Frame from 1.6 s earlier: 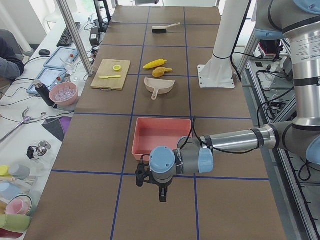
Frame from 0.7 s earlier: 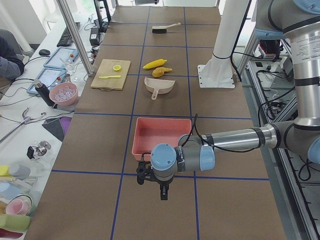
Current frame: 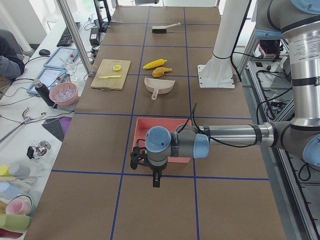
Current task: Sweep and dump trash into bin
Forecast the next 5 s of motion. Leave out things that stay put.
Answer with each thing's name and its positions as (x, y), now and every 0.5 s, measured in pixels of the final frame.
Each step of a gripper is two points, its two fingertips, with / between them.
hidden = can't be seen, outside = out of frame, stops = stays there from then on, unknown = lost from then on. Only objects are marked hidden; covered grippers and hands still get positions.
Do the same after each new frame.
robot's left gripper: (153, 177)/(156, 159) (136, 142)/(146, 129) (144, 111)/(156, 103) (149, 91)/(162, 87) (150, 80)/(164, 80) (153, 79)/(166, 79) (151, 84)/(164, 84) (150, 88)/(162, 89) (149, 92)/(160, 92) stops
robot's right gripper: (158, 5)/(159, 1) (158, 5)/(159, 1) (162, 10)/(163, 6) (170, 20)/(169, 16) (174, 23)/(173, 18) (173, 25)/(173, 20) (174, 28)/(173, 23) (176, 31)/(175, 26) (177, 31)/(177, 27) stops

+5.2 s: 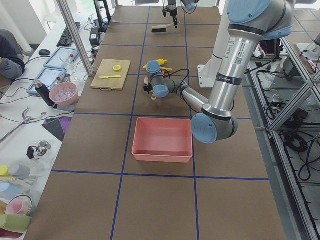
hand brush with black bristles: (163, 28) (160, 26) (159, 30) (159, 38) (159, 46) (162, 50) (164, 54) (165, 58) (167, 62) (168, 65) (168, 69)
yellow corn cob: (155, 64) (155, 64) (155, 64) (155, 64) (155, 64) (155, 64) (155, 64) (155, 65) (157, 67) (157, 69) (157, 73)
tan toy ginger root: (164, 70) (164, 70) (164, 70) (164, 70) (164, 70) (164, 70) (164, 70) (164, 70) (165, 74) (166, 77) (166, 79)
robot's right gripper: (178, 29)/(178, 28) (174, 27)/(173, 26) (165, 33)/(164, 32) (166, 41)/(165, 40) (176, 47)/(176, 46) (181, 51)/(181, 50) (182, 56)/(181, 54) (181, 59)/(180, 57) (182, 62)/(182, 60) (185, 66)/(185, 64) (185, 70)/(185, 68)

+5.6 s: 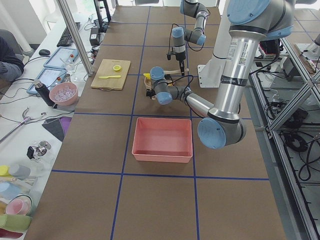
beige dustpan: (159, 86) (159, 86) (159, 86) (159, 85) (159, 85) (159, 84) (159, 82) (160, 80) (158, 87) (156, 97) (153, 107)
hand brush with black bristles: (169, 74) (169, 74) (169, 74) (169, 73) (169, 72) (169, 71) (169, 68) (169, 64) (166, 55) (163, 45) (161, 34)
yellow corn cob: (156, 76) (155, 77) (154, 78) (154, 78) (154, 78) (154, 78) (155, 75) (156, 72) (153, 79) (148, 89) (144, 100)
tan toy ginger root: (166, 83) (166, 83) (166, 83) (166, 82) (166, 82) (166, 81) (167, 79) (168, 77) (167, 84) (166, 93) (164, 102)
robot's left gripper: (152, 97)/(164, 98) (152, 97)/(164, 97) (152, 97)/(163, 98) (154, 98)/(161, 98) (155, 98)/(160, 99) (156, 98)/(160, 98) (156, 96)/(160, 96) (157, 93)/(161, 93) (159, 95)/(164, 95) (161, 106)/(166, 105) (168, 132)/(173, 129)
robot's right gripper: (184, 76)/(184, 75) (183, 77)/(183, 75) (183, 76)/(183, 75) (184, 76)/(184, 75) (184, 75)/(185, 74) (185, 73)/(185, 71) (185, 70)/(185, 68) (186, 66)/(185, 64) (184, 54)/(184, 52) (179, 42)/(179, 40) (176, 34)/(176, 32)

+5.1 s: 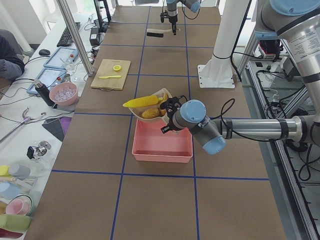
beige dustpan: (153, 109) (158, 125) (163, 139) (165, 140) (167, 140) (161, 122) (156, 105) (156, 91) (157, 80) (159, 81) (162, 82)
hand brush with black bristles: (160, 32) (162, 29) (164, 26) (165, 26) (166, 26) (168, 28) (169, 29) (170, 30) stops
yellow corn cob: (143, 101) (148, 118) (152, 132) (151, 135) (150, 138) stops
brown toy potato: (150, 113) (157, 127) (162, 139) hidden hidden hidden (162, 146) stops
tan toy ginger root: (163, 104) (170, 118) (175, 130) hidden hidden hidden (166, 136) stops
robot's left gripper: (169, 136)/(174, 133) (174, 150)/(179, 145) (185, 150)/(190, 146) (188, 151)/(193, 147) (186, 148)/(192, 145) (174, 135)/(181, 132) (164, 108)/(170, 108) (153, 93)/(158, 94) (153, 92)/(157, 93) (157, 92)/(161, 93) (158, 92)/(162, 92)
robot's right gripper: (176, 32)/(176, 31) (178, 29)/(178, 27) (179, 30)/(179, 28) (180, 29)/(180, 28) (182, 28)/(182, 27) (183, 29)/(183, 27) (185, 30)/(184, 29) (185, 31)/(185, 30) (186, 32)/(185, 30) (186, 33)/(185, 29) (185, 32)/(184, 27)

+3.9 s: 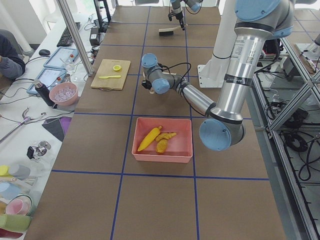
beige dustpan: (156, 79) (159, 81) (161, 82) stops
robot's left gripper: (152, 92)/(157, 93) (157, 92)/(161, 93) (158, 92)/(162, 92) (157, 92)/(163, 92) (154, 88)/(164, 90) (152, 88)/(165, 90) (145, 109)/(159, 108) (158, 153)/(168, 140) (169, 181)/(171, 162) (171, 180)/(168, 161) (173, 177)/(166, 159)
robot's right gripper: (186, 32)/(185, 30) (186, 32)/(185, 29) (185, 32)/(184, 28) (177, 28)/(177, 24) (167, 18)/(168, 14) (157, 15)/(159, 10) (154, 13)/(156, 8) (152, 12)/(154, 7) (152, 9)/(155, 5) (156, 8)/(157, 4) (161, 9)/(162, 4)

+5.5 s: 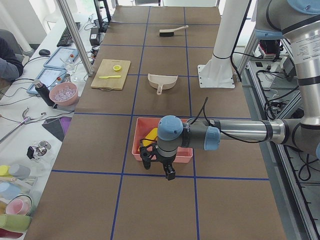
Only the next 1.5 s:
robot's left gripper: (168, 176)/(162, 159) (170, 180)/(167, 162) (172, 182)/(169, 163) (176, 186)/(174, 167)

